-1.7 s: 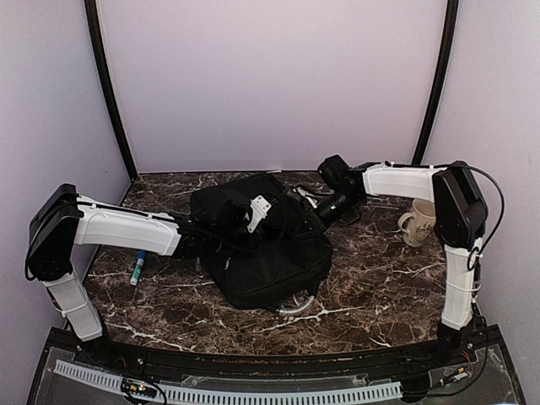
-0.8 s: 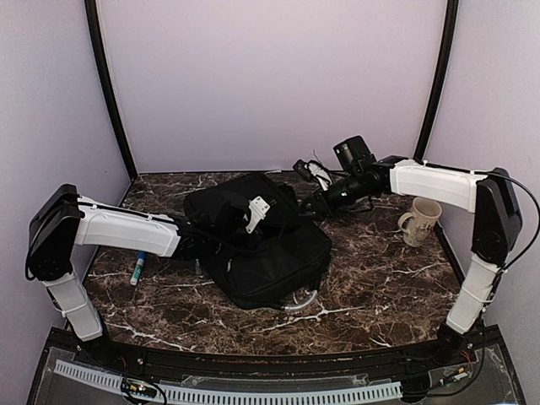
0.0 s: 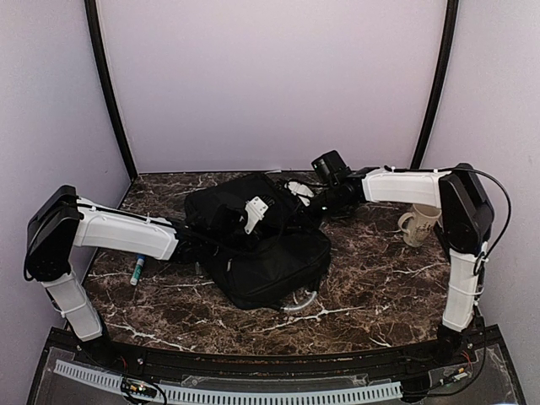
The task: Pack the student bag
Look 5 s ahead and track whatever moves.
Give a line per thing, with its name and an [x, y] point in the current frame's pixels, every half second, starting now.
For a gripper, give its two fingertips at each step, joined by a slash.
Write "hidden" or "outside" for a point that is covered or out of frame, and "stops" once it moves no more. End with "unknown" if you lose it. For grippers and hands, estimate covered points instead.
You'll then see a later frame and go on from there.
black backpack: [260, 240] [265, 245] [271, 250] [272, 247] [274, 245] stops
left gripper: [257, 242]/[254, 238] [235, 249]/[233, 239] [213, 256]/[212, 240] [226, 243]/[225, 231] [239, 230]/[237, 222] [243, 246]/[241, 238] [246, 261]/[244, 252] [243, 264]/[241, 255] [218, 255]/[218, 242] [184, 248]/[199, 245] [185, 252]/[203, 249]
right gripper: [287, 225]/[292, 230] [295, 233]/[300, 237] [303, 241]/[308, 245] [291, 242]/[296, 245] [279, 242]/[285, 245] [276, 240]/[282, 243] [277, 238]/[283, 241] [280, 238]/[285, 240] stops

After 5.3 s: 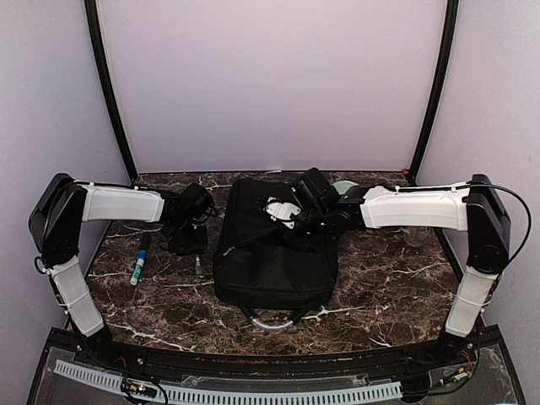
slim white pen with green cap: [197, 256] [197, 256] [196, 244] [229, 251] [255, 259] [256, 257] [248, 263] [251, 255] [250, 258] [249, 261] [251, 262]
left gripper: [186, 254]/[205, 251] [191, 256]/[203, 254] [192, 244]/[199, 243] [226, 253]/[232, 249] [252, 261]/[257, 256] [253, 259]/[258, 253] [246, 265]/[251, 259] [247, 256]/[254, 250] [230, 268]/[238, 258] [228, 277]/[235, 266] [242, 278]/[249, 270]

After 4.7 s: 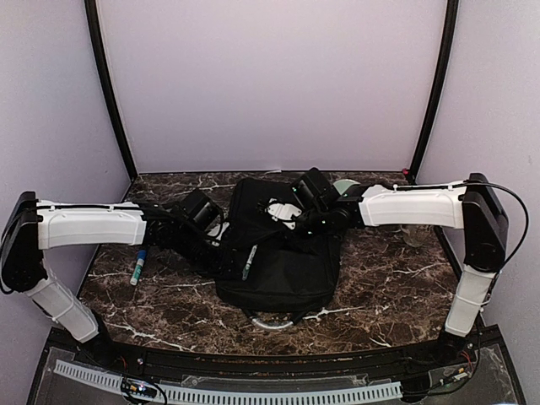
slim white pen with green cap: [250, 262] [251, 262] [252, 250] [255, 236] stops
white and green glue stick: [137, 272] [137, 272] [137, 272] [137, 272] [137, 272] [137, 272] [137, 272] [137, 272] [140, 272] [149, 273] [157, 274]
left gripper: [235, 278]/[242, 268] [245, 277]/[253, 270] [248, 263]/[256, 258] [260, 248]/[262, 243] [260, 244]/[260, 234] [212, 240]/[214, 230] [158, 250]/[170, 243] [133, 260]/[154, 258] [134, 269]/[156, 266] [144, 271]/[163, 269] [144, 267]/[163, 266]

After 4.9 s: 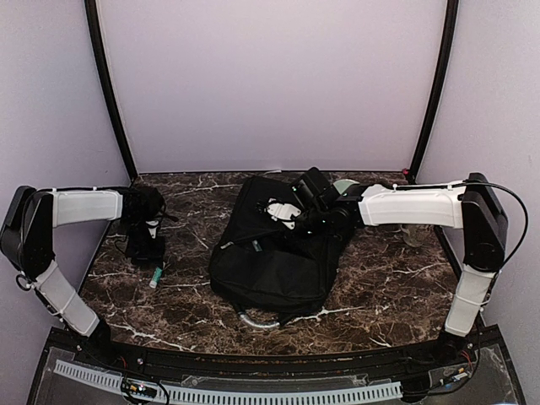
white and green glue stick: [157, 274] [162, 272] [167, 269] [222, 246] [236, 248] [247, 250] [246, 251] [246, 248] hidden [241, 242] [241, 242]
left gripper: [143, 267]/[162, 266] [153, 267]/[167, 266] [163, 267]/[172, 266] [219, 246]/[228, 242] [232, 247]/[241, 244] [238, 249]/[247, 245] [220, 258]/[229, 249] [241, 265]/[249, 260] [255, 254]/[260, 248] [236, 248]/[238, 241] [181, 237]/[187, 230]

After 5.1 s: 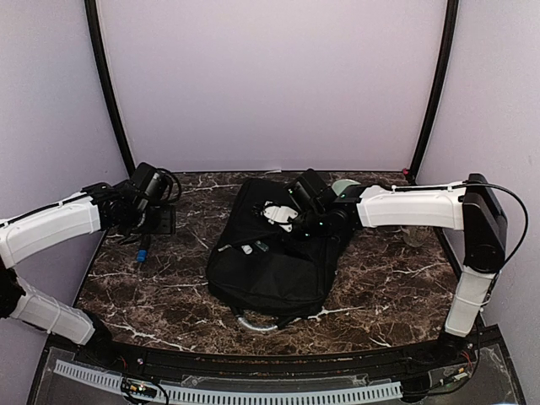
black marker with blue cap: [143, 247] [143, 247] [143, 247] [151, 246] [172, 243] [205, 253] [230, 263] [241, 257] [247, 255] [245, 259] [245, 260]
left gripper: [168, 235]/[175, 227] [153, 239]/[165, 234] [137, 244]/[154, 241] [145, 244]/[156, 243] [167, 242]/[178, 240] [201, 251]/[211, 249] [227, 260]/[236, 259] [238, 254]/[247, 253] [240, 245]/[252, 242] [224, 256]/[239, 248] [208, 284]/[223, 274]

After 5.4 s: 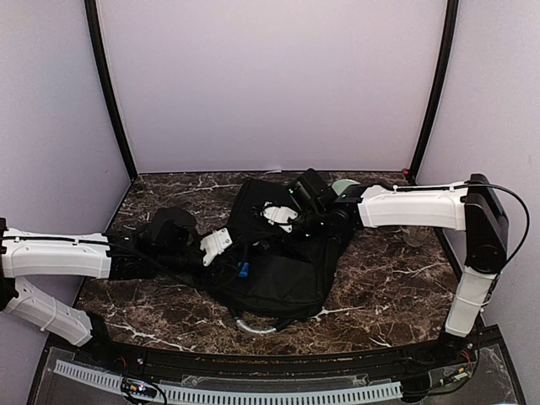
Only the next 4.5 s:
black marker with blue cap: [245, 260] [245, 259] [247, 254] [253, 242] [251, 243] [244, 251] stops
left gripper: [228, 282]/[235, 273] [235, 283]/[240, 277] [243, 276]/[248, 270] [254, 261]/[257, 255] [243, 262]/[246, 256] [215, 269]/[219, 260] [203, 279]/[210, 267] [210, 285]/[213, 273] stops
right gripper: [281, 237]/[287, 240] [281, 237]/[287, 240] [281, 237]/[287, 240] [281, 237]/[287, 240] [280, 239]/[286, 242] [273, 255]/[279, 258] [269, 260]/[289, 261] [262, 256]/[286, 254] [260, 257]/[283, 256] [255, 240]/[281, 245]

